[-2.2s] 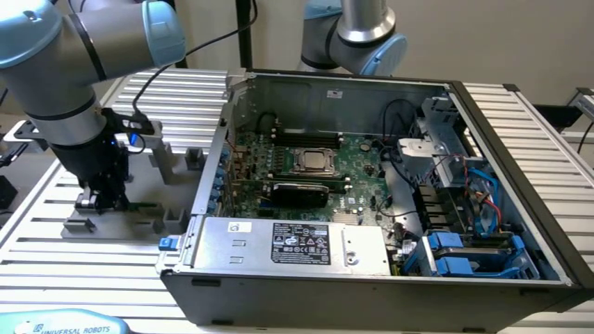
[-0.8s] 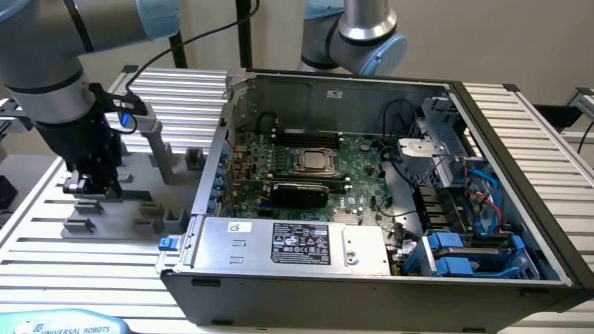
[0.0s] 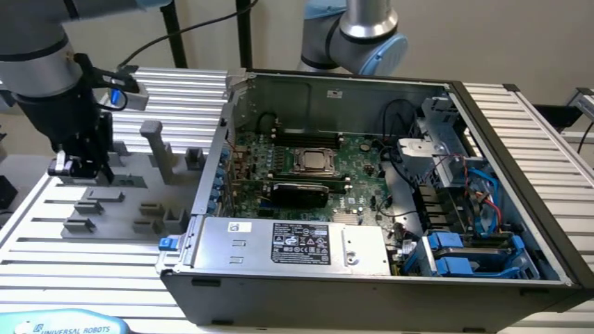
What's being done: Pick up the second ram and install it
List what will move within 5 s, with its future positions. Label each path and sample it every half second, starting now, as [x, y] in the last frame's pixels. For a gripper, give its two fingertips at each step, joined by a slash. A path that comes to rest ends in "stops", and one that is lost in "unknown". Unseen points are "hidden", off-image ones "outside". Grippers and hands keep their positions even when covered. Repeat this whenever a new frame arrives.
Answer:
green RAM stick: [101, 181] [96, 170] [90, 160] [84, 149] [80, 138] [83, 126] [90, 112] [108, 108] [125, 104] [143, 100] [160, 95]
gripper: [108, 180]/[107, 182] [102, 171]/[101, 172] [97, 160]/[95, 162] [91, 149]/[90, 151] [86, 138]/[85, 139] [88, 125]/[86, 126] [98, 112]/[97, 113] [111, 99]/[109, 101] [128, 94]/[127, 96] [147, 94]/[146, 96] [166, 93]/[166, 95]

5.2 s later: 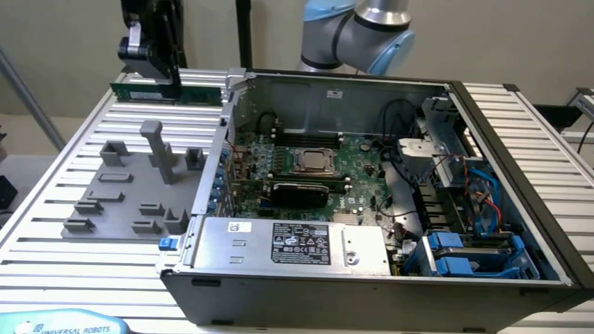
green RAM stick: [167, 94] [187, 96] [206, 97] [225, 99] [243, 101] [262, 103] [278, 104] [292, 106] [304, 107] [310, 111] [313, 116]
gripper: [174, 94]/[173, 95] [194, 95]/[193, 97] [213, 98]/[213, 99] [233, 100]/[232, 102] [251, 102]/[251, 103] [268, 103]/[268, 104] [284, 104]/[284, 106] [298, 105]/[298, 107] [309, 107]/[309, 108] [316, 111]/[316, 112] [319, 115]/[319, 117]

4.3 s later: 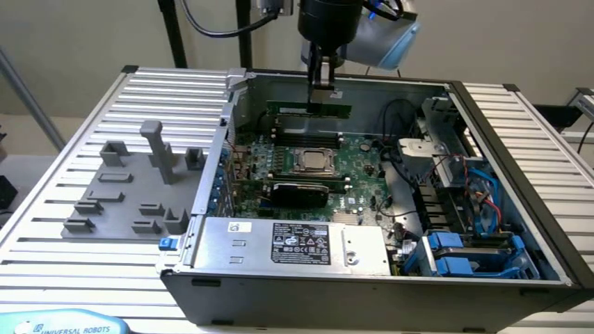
green RAM stick: [309, 109] [312, 114] [314, 119] [313, 123] [313, 127] [312, 132] [312, 134] [312, 135] [312, 135] [312, 137] [312, 140]
gripper: [314, 109]/[314, 111] [318, 114]/[318, 115] [318, 118]/[319, 120] [318, 123]/[318, 124] [317, 127]/[317, 128] [317, 131]/[317, 132] [316, 134]/[317, 135] stops

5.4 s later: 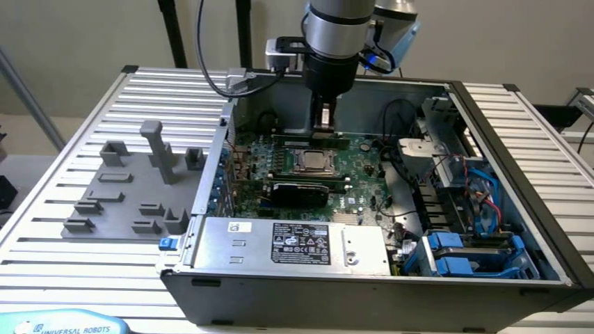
green RAM stick: [312, 143] [311, 148] [311, 154] [311, 159] [311, 163] [311, 167] [311, 171] stops
gripper: [316, 142]/[316, 144] [315, 148]/[316, 149] [316, 154]/[316, 155] [316, 158]/[316, 159] [316, 161]/[316, 163] [315, 165]/[315, 166] [315, 168]/[315, 169] stops

